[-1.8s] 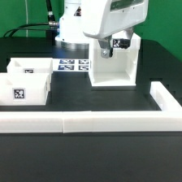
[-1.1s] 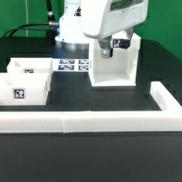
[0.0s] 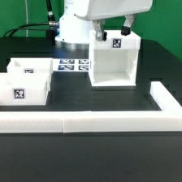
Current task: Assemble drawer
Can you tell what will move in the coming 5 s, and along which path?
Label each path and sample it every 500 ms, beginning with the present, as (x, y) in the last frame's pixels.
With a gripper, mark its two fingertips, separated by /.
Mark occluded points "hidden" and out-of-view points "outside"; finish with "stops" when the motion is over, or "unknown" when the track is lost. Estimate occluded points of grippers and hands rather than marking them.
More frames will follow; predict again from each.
white drawer housing: (114, 58) (114, 58) (114, 58) (114, 58) (114, 58) (115, 58) (115, 58) (115, 62) (115, 71) (118, 78) (119, 79)
gripper: (103, 39)/(123, 35) (111, 29)/(135, 28) (109, 29)/(134, 27) (122, 30)/(147, 30) (123, 38)/(147, 37) (132, 38)/(137, 38) (134, 38)/(135, 38) (133, 40)/(135, 40) (135, 48)/(137, 48) (141, 55)/(143, 55) (144, 56)/(146, 56)

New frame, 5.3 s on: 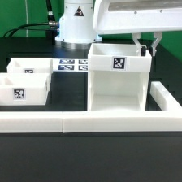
white drawer housing: (119, 79) (116, 77) (124, 77) (129, 76) (133, 76) (138, 78) (143, 82) stops
gripper: (145, 56)/(147, 56) (146, 55)/(148, 55) (152, 54)/(154, 54) (148, 57)/(150, 57) (149, 57)/(150, 57) (154, 61)/(155, 61) (158, 67)/(159, 68) (158, 67)/(160, 68) (152, 65)/(170, 71) (144, 49)/(169, 50) (140, 44)/(167, 43)

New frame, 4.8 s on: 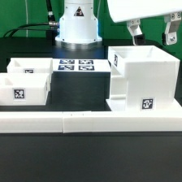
gripper: (142, 44)/(167, 43) (125, 41)/(160, 40) (111, 44)/(147, 40) (65, 46)/(100, 42) (64, 47)/(99, 43) (38, 59)/(70, 56) (35, 65)/(67, 63) (28, 79)/(58, 78) (29, 90)/(58, 89) (38, 90)/(50, 89) (43, 89)/(45, 89)

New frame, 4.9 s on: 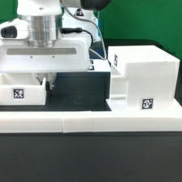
white drawer with knob: (21, 88) (21, 88) (39, 86) (46, 88) (53, 91) (60, 92) (67, 93) (70, 94) (72, 96) (73, 95) (77, 96)
gripper: (43, 89)/(45, 89) (43, 89)/(45, 89) (61, 85)/(62, 85) (60, 86)/(62, 85) (64, 86)/(65, 85) (62, 85)/(63, 85) (58, 86)/(58, 85) (58, 87)/(58, 86) (65, 88)/(65, 87) (63, 89)/(64, 88) (67, 91)/(67, 90)

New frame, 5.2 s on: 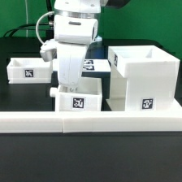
white drawer with knob: (78, 96) (82, 98) (81, 99) (81, 99) (84, 98) (87, 99) (91, 100) (94, 101) (97, 101) (98, 101) (100, 101)
gripper: (71, 91)/(71, 90) (74, 92)/(74, 91) (73, 91)/(73, 90) (74, 93)/(74, 92) (77, 93)/(77, 93) (77, 94)/(77, 93) (79, 95)/(79, 94) (85, 95)/(85, 94) (85, 96)/(85, 95) (89, 96)/(89, 95) (89, 96)/(89, 95)

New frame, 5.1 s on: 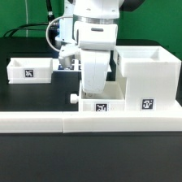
white drawer with knob: (101, 101) (100, 101) (99, 101) (96, 101) (100, 100) (102, 100) (100, 101) (98, 101) (100, 101) (100, 101) (104, 99)
gripper: (89, 96)/(89, 95) (88, 96)/(88, 95) (88, 96)/(88, 95) (84, 96)/(84, 95) (88, 96)/(87, 95) (89, 96)/(89, 95) (90, 96)/(90, 95) (86, 96)/(86, 95) (90, 96)/(90, 95) (91, 95)/(91, 94) (93, 94)/(93, 94)

